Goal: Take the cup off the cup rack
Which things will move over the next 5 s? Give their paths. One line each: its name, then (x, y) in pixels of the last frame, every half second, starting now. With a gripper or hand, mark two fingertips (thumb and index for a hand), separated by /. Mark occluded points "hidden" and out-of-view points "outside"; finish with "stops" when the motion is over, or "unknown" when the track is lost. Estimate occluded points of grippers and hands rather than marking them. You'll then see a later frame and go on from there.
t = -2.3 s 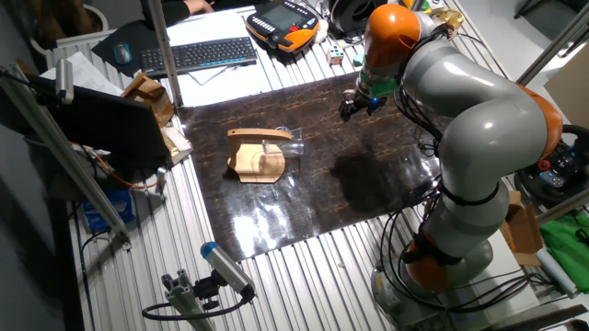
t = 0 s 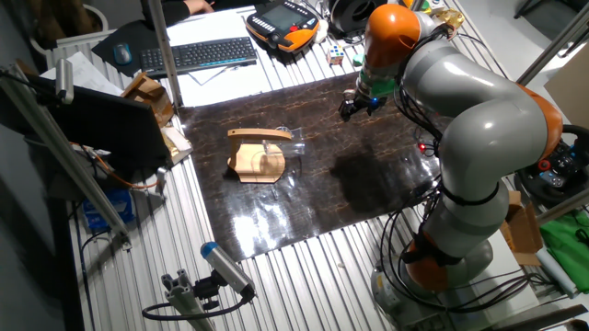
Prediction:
human hand: (206, 4)/(214, 11) (206, 4)/(214, 11) (204, 4)/(212, 11) (195, 7)/(203, 13) outside outside outside outside outside outside outside
gripper: (343, 119)/(367, 113) (347, 121)/(363, 115) (353, 120)/(357, 118) (355, 119)/(355, 119) (355, 119)/(355, 119) (355, 119)/(355, 119) (354, 120)/(354, 119) (353, 120)/(353, 120) (332, 118)/(340, 121) (316, 125)/(325, 129) (317, 127)/(325, 131)

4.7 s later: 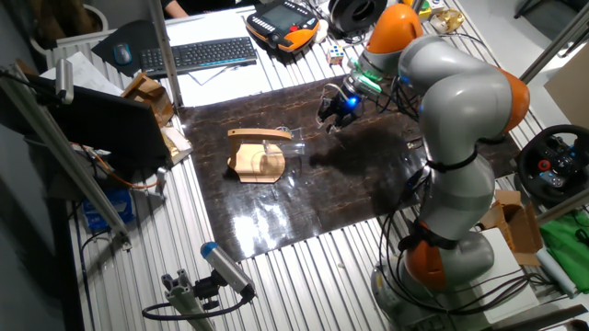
gripper: (316, 127)/(325, 131) (317, 127)/(326, 130) (312, 126)/(322, 131) (305, 126)/(315, 132) (305, 126)/(316, 132) (305, 126)/(316, 132) (305, 125)/(316, 133) (295, 124)/(306, 133) (289, 124)/(300, 133) (291, 126)/(297, 131) (294, 129)/(295, 130)

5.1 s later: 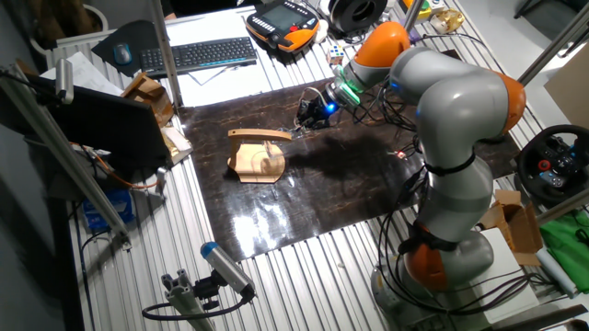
clear glass cup: (286, 142) (287, 142) (289, 140) (290, 138) (293, 135) (296, 133) (300, 131) (305, 131) (308, 131) (306, 131) (303, 130)
gripper: (294, 129)/(295, 130) (294, 128)/(295, 129) (294, 125)/(295, 126) (295, 124)/(296, 125) (296, 122)/(297, 123) (298, 119)/(299, 119) (304, 118)/(305, 119) (308, 120)/(309, 120) (307, 120)/(308, 120) (303, 120)/(304, 120) (299, 119)/(300, 119)

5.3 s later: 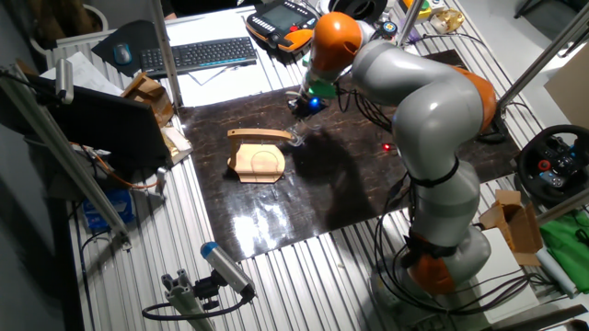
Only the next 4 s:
clear glass cup: (302, 130) (300, 129) (297, 128) (295, 127) stops
human hand: outside outside outside outside outside (189, 6)/(195, 14) (188, 17)/(191, 26) (188, 27)/(188, 37) (188, 35)/(185, 47)
gripper: (296, 119)/(297, 119) (293, 119)/(295, 119) (290, 118)/(292, 118) (289, 117)/(291, 117) (297, 117)/(297, 117) (307, 119)/(307, 119) stops

